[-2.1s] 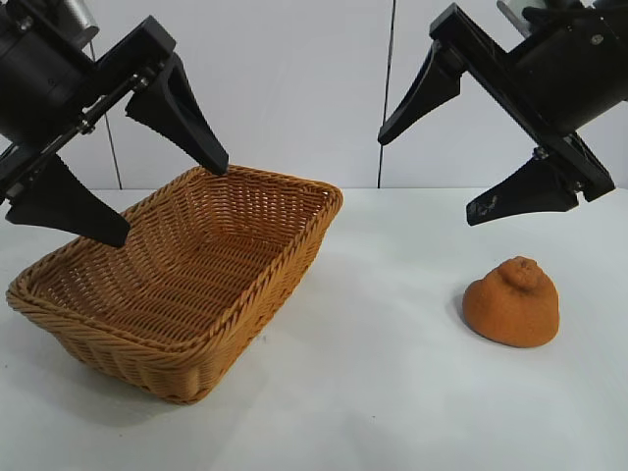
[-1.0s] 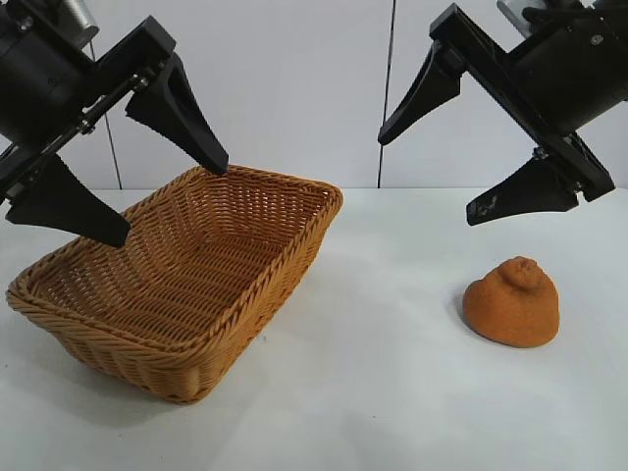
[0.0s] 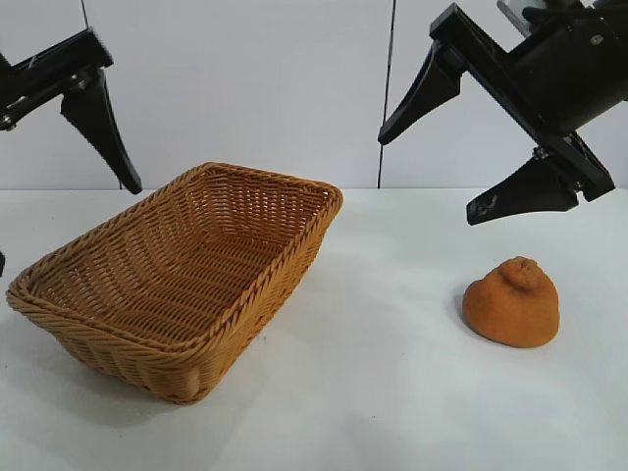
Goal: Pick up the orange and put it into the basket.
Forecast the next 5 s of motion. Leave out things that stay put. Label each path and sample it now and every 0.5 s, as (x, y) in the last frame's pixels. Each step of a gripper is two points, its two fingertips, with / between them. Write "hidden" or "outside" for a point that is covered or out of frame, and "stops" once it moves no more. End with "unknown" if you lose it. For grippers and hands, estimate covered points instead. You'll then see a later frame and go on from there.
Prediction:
brown wicker basket: (178, 281) (178, 281) (178, 281) (178, 281) (178, 281) (234, 276) (248, 218) (232, 240) (240, 270) (260, 300) (261, 302)
robot's left gripper: (25, 268)/(116, 216) (10, 337)/(92, 270) (33, 306)/(103, 239) (56, 379)/(124, 318) (78, 395)/(118, 360) (112, 352)/(121, 344) (117, 267)/(126, 261) (101, 255)/(110, 252) (120, 282)/(129, 280) (144, 308)/(152, 306) (128, 311)/(177, 297)

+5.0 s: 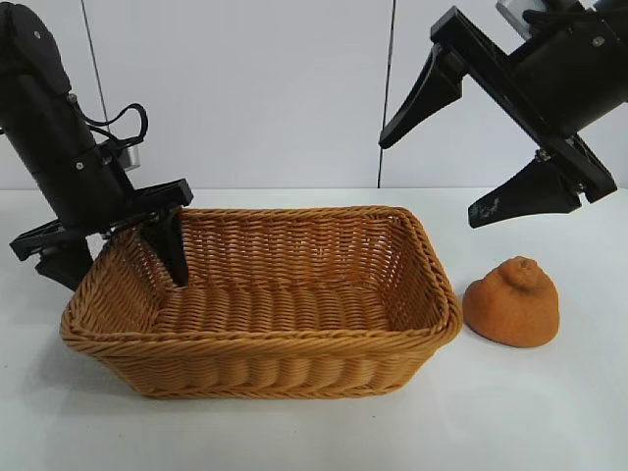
robot's left gripper: (128, 311)/(177, 297) (102, 253)/(164, 241) outside/(25, 182) outside outside outside stops
robot's right gripper: (399, 172)/(454, 219) (399, 173)/(455, 219) (399, 173)/(455, 219) (400, 173)/(455, 220) (400, 174)/(455, 220) (400, 174)/(455, 221) (398, 178)/(454, 226) (415, 151)/(475, 191) (479, 157)/(548, 179) (508, 201)/(574, 221) (491, 293)/(553, 311)

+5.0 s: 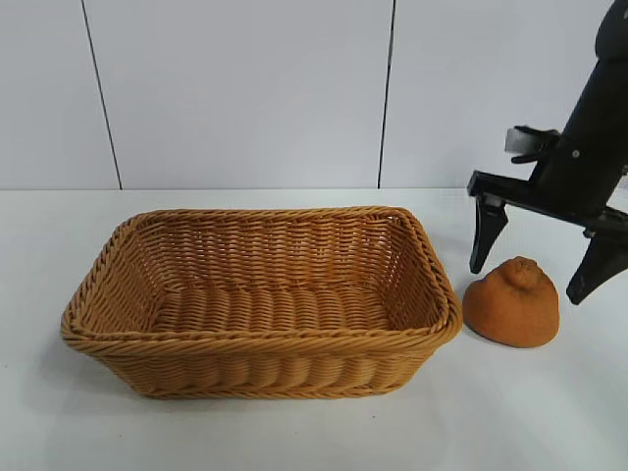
soft plush orange: (511, 303) (518, 287) (548, 172) (430, 167) (303, 229) (279, 298) (282, 305) stops
robot's right gripper: (492, 286)/(554, 305) (520, 294)/(524, 295) (548, 175)/(552, 176) (439, 168)/(442, 169) (297, 231)/(300, 232) (277, 300)/(285, 301) (240, 287)/(306, 296) (274, 174)/(341, 175) (393, 149)/(453, 150) (520, 138)/(583, 142) (520, 139)/(588, 144)

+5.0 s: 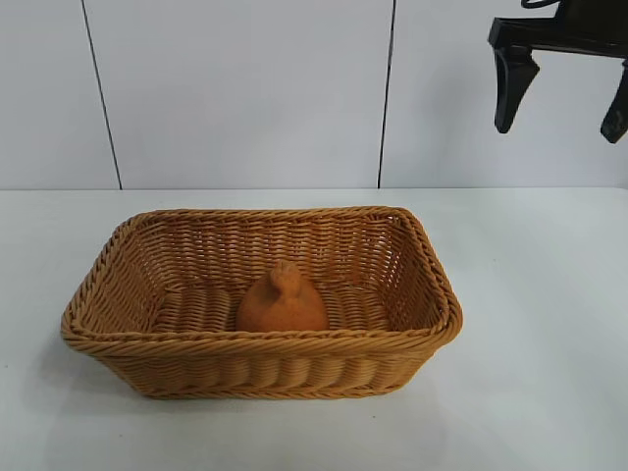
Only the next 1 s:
robot's right gripper: (520, 139)/(588, 144) outside outside

